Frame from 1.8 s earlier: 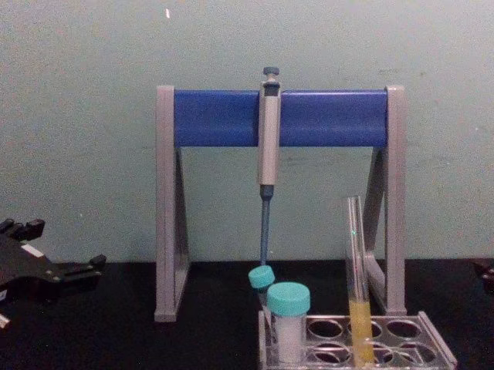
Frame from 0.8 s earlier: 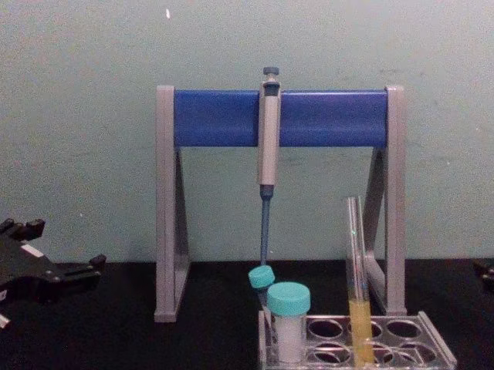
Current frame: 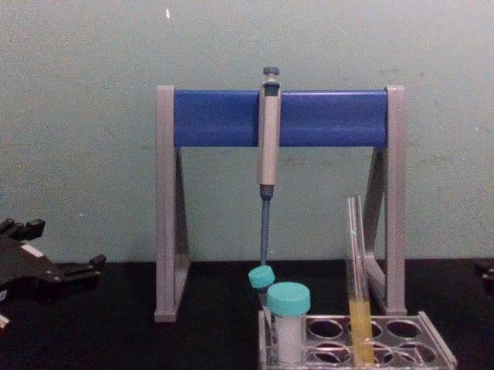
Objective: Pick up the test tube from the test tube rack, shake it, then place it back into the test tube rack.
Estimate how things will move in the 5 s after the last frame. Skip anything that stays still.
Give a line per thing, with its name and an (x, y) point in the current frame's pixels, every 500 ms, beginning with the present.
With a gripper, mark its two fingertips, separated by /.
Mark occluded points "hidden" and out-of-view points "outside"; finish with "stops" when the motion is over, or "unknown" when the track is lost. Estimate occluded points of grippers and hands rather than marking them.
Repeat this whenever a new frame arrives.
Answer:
robot's right gripper: (480, 265)/outside (475, 266)/outside (453, 284)/outside (402, 293)/(456, 264) (348, 293)/(400, 264) (321, 286)/(372, 262) (316, 273)/(368, 251) (314, 268)/(366, 246) (320, 265)/(359, 249) (334, 260)/(349, 254) (336, 260)/(348, 254)

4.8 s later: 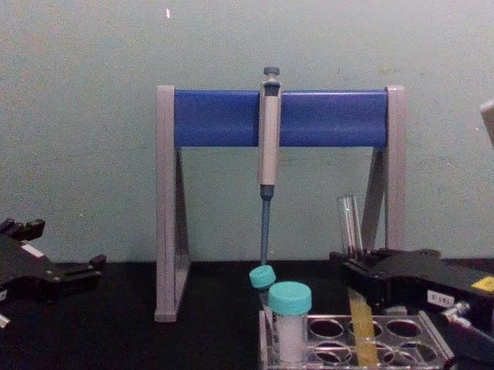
glass test tube with yellow liquid: (358, 292) (362, 282) (369, 248) (371, 209) (361, 188) (369, 185) (388, 196) (367, 197) (359, 185) (377, 180) (400, 195)
robot's right gripper: (336, 259)/(348, 254) (338, 247)/(351, 242) (349, 222)/(362, 217) (359, 160)/(372, 156) (346, 146)/(359, 142) (352, 141)/(366, 136) (390, 154)/(403, 150) (340, 171)/(352, 166) (340, 146)/(353, 143) (356, 148)/(369, 144) (386, 157)/(399, 152)

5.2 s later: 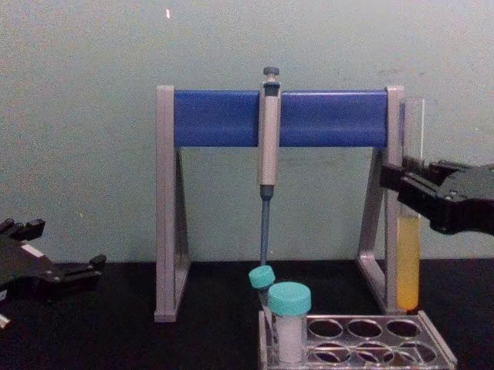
glass test tube with yellow liquid: (410, 205) (361, 216) (350, 187) (371, 180) (389, 193) (407, 207) (359, 203) (352, 195) (366, 190) (371, 189) (375, 193)
robot's right gripper: (387, 170)/(400, 164) (342, 178)/(354, 174) (335, 150)/(347, 146) (356, 147)/(368, 144) (378, 147)/(391, 143) (386, 170)/(399, 165) (329, 174)/(341, 170) (329, 160)/(342, 156) (353, 157)/(366, 154) (354, 159)/(366, 155) (357, 155)/(369, 151)

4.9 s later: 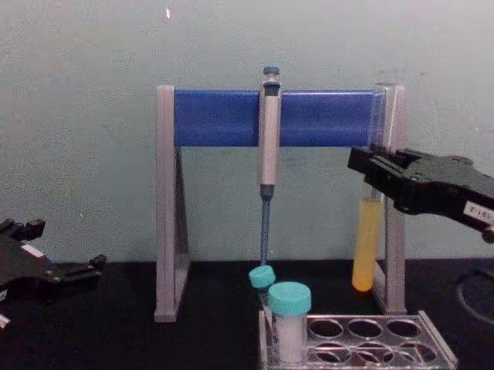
glass test tube with yellow liquid: (374, 188) (379, 213) (378, 232) (374, 247) (371, 263) (368, 279) (366, 295) (363, 295) (361, 295) stops
robot's right gripper: (356, 154)/(368, 150) (365, 173)/(377, 169) (358, 194)/(371, 190) (355, 211)/(367, 206) (353, 238)/(365, 232) (352, 256)/(364, 251) (349, 263)/(362, 258) (348, 264)/(361, 259) (339, 266)/(365, 255) (328, 272)/(377, 250) (331, 270)/(382, 247)

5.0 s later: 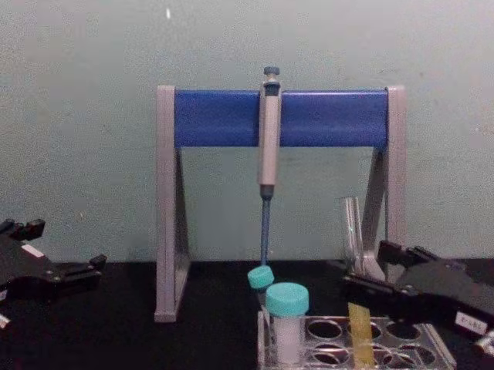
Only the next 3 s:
robot's right gripper: (331, 270)/(382, 247) (404, 256)/(461, 240) (457, 298)/outside (451, 333)/outside stops

